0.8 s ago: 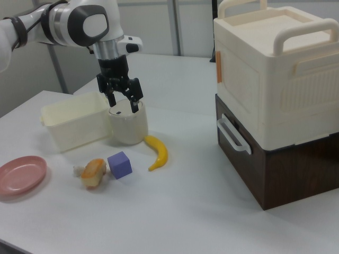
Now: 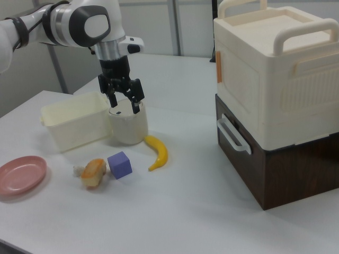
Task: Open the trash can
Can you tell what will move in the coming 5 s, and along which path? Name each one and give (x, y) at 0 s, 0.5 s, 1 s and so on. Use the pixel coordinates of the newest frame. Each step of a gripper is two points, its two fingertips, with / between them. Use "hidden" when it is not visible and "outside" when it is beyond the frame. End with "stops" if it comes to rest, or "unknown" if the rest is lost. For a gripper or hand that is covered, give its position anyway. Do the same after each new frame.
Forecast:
gripper: (138, 112)/(117, 107) (138, 112)/(118, 107) (138, 113)/(118, 108) (139, 115)/(117, 110) (134, 124)/(112, 120) (125, 135)/(103, 131) (129, 125)/(107, 122) (126, 106)/(120, 105) (125, 106)/(124, 106) (126, 109)/(126, 109) (128, 108)/(128, 108)

